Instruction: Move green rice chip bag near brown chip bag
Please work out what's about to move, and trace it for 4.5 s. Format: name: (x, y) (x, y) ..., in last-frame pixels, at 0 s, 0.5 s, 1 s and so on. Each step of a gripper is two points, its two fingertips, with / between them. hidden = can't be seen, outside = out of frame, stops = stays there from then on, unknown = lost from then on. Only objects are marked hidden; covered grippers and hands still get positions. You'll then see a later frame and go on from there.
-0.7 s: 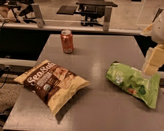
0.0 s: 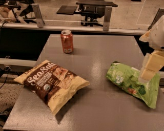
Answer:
green rice chip bag: (135, 82) (135, 82) (135, 82) (135, 82) (135, 83) (131, 85) (123, 85) (114, 86) (107, 89) (104, 91)
robot gripper: (142, 81)/(140, 39) (137, 90)/(134, 50) (132, 95)/(130, 56) (127, 96)/(126, 61) (123, 89)/(122, 67) (119, 83)/(119, 69) (112, 81)/(112, 69) (104, 82)/(103, 69) (97, 86)/(97, 72) (94, 88)/(93, 74)

